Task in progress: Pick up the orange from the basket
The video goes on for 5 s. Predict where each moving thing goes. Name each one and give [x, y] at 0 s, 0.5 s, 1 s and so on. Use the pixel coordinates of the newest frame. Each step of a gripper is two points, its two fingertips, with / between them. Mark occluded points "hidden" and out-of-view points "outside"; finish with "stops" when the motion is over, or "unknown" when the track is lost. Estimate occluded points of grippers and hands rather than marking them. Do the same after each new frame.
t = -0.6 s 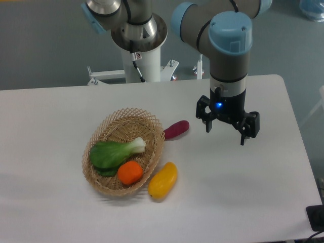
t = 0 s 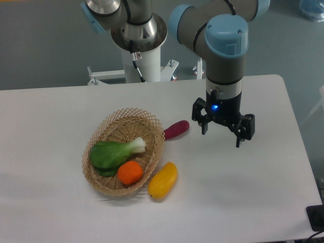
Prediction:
orange: [130, 173] [130, 173] [130, 173] [130, 173] [130, 173] [130, 173] [129, 173] [128, 172] [145, 164] [187, 148] [235, 127]
gripper: [238, 144]/[206, 132] [209, 155]/[178, 145] [168, 165]/[144, 150] [139, 174]/[122, 154] [132, 179]/[118, 157] [135, 180]/[121, 158] [134, 178]/[124, 163] [133, 176]/[124, 164] [146, 169]/[135, 157] [202, 150]/[188, 138] [250, 129]/[235, 117]

